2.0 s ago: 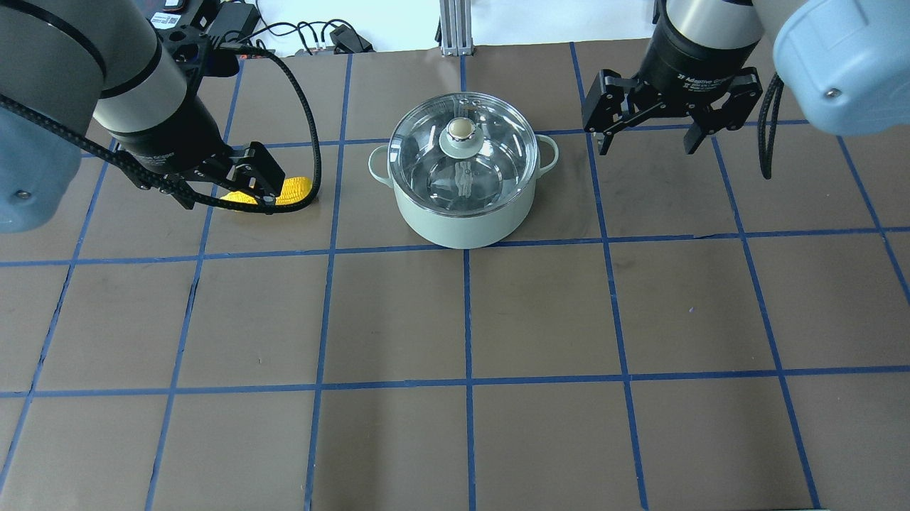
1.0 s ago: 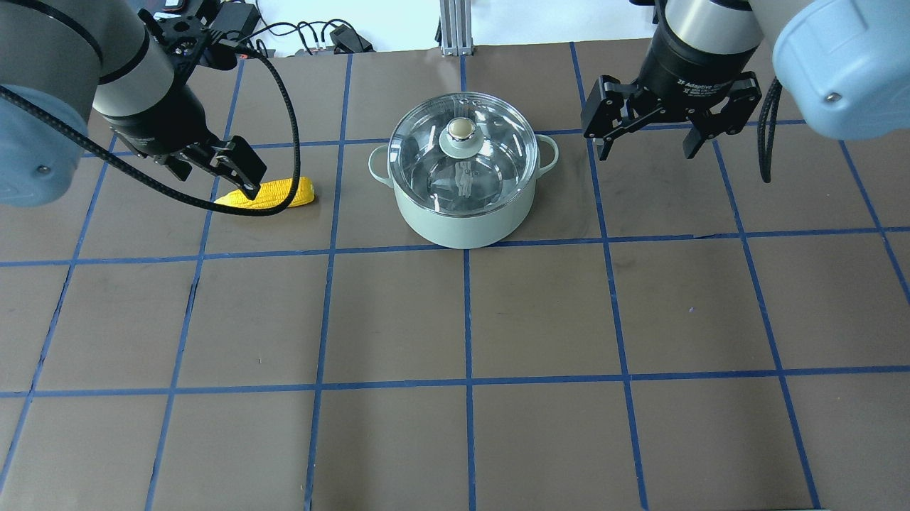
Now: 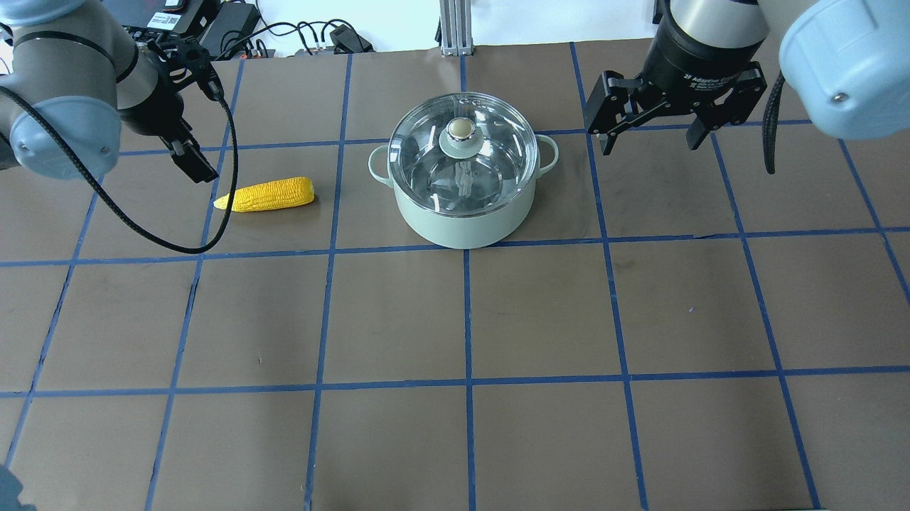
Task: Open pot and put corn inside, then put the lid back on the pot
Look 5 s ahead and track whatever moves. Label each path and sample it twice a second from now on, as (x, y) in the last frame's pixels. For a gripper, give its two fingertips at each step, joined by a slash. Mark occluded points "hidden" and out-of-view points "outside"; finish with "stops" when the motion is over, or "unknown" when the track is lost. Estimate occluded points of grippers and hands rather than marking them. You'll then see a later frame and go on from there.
yellow corn cob: (266, 196) (266, 196) (266, 196) (266, 196) (266, 196) (266, 200) (248, 183) (234, 161) (233, 148) (250, 136) (255, 137)
robot's left gripper: (186, 134)/(212, 176) (229, 149)/(236, 193) (249, 160)/(246, 202) (259, 170)/(255, 211) (266, 183)/(262, 222) (265, 192)/(263, 217) (245, 175)/(244, 195) (232, 154)/(232, 170) (236, 138)/(235, 156) (246, 131)/(245, 150) (250, 133)/(248, 151)
robot's right gripper: (609, 149)/(688, 144) (612, 143)/(691, 135) (606, 139)/(684, 131) (592, 127)/(666, 123) (511, 93)/(577, 94) (441, 109)/(500, 113) (445, 111)/(502, 113) (441, 123)/(497, 124) (440, 132)/(492, 133) (444, 139)/(478, 139) (447, 137)/(476, 138)

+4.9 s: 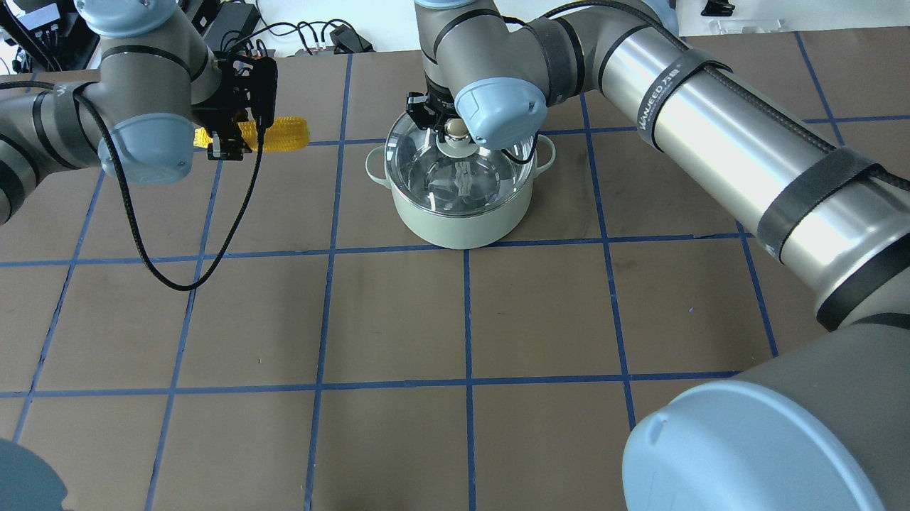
yellow corn cob: (253, 136) (260, 138) (305, 131) (355, 123) (407, 120) (449, 124) (464, 138) (464, 158) (465, 173) stops
glass pot lid with knob: (459, 152) (461, 144) (518, 129) (576, 125) (608, 137) (614, 139) (616, 139) (620, 138) (623, 138) (616, 124) (596, 103)
robot's left gripper: (249, 132)/(247, 150) (255, 134)/(254, 153) (285, 132)/(285, 151) (345, 119)/(347, 138) (403, 116)/(405, 136) (443, 115)/(444, 135) (451, 125)/(452, 144) (447, 106)/(452, 149) (432, 80)/(447, 135) (348, 74)/(380, 121) (265, 97)/(316, 124)
robot's right gripper: (447, 138)/(476, 138) (446, 126)/(477, 127) (466, 97)/(502, 96) (564, 101)/(605, 100) (594, 115)/(636, 110) (597, 117)/(639, 111) (600, 117)/(641, 110) (604, 117)/(645, 108) (603, 116)/(644, 108) (597, 105)/(638, 97) (567, 74)/(606, 68)

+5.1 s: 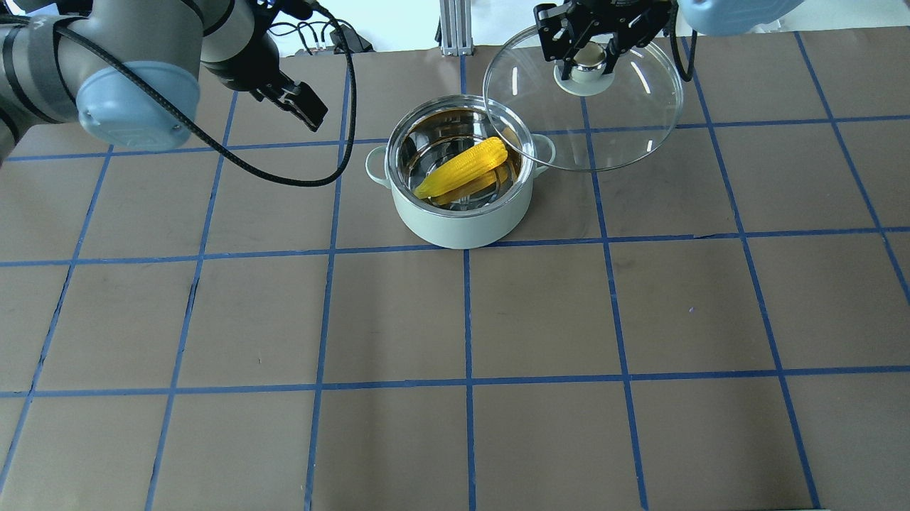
glass pot lid with knob: (583, 92) (500, 118) (464, 133) (454, 144) (459, 151) stops
robot's left gripper: (256, 101)/(310, 122) (225, 128)/(289, 138) (220, 140)/(285, 148) (213, 153)/(280, 161) (206, 179)/(274, 186) (208, 197)/(276, 198) stops
robot's right gripper: (556, 72)/(594, 67) (486, 92)/(520, 90) (444, 117)/(475, 116) (442, 126)/(472, 123) (447, 137)/(477, 134) (448, 139)/(478, 136) (447, 135)/(476, 132) (446, 136)/(476, 133) stops

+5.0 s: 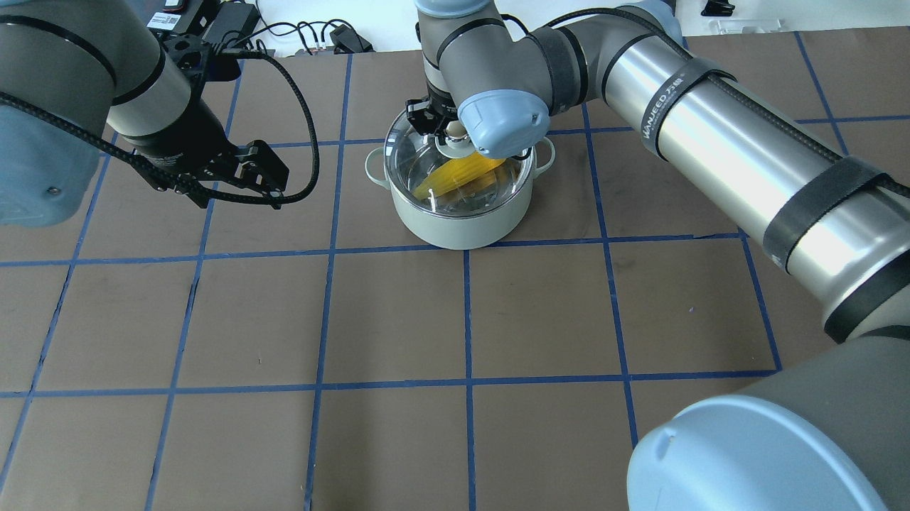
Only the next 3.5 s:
robot's right gripper: (446, 142)/(476, 139) (447, 142)/(477, 139) (448, 143)/(477, 140) (448, 132)/(486, 127) (508, 120)/(577, 114) (587, 147)/(668, 142) (604, 144)/(685, 137) (588, 143)/(667, 139)

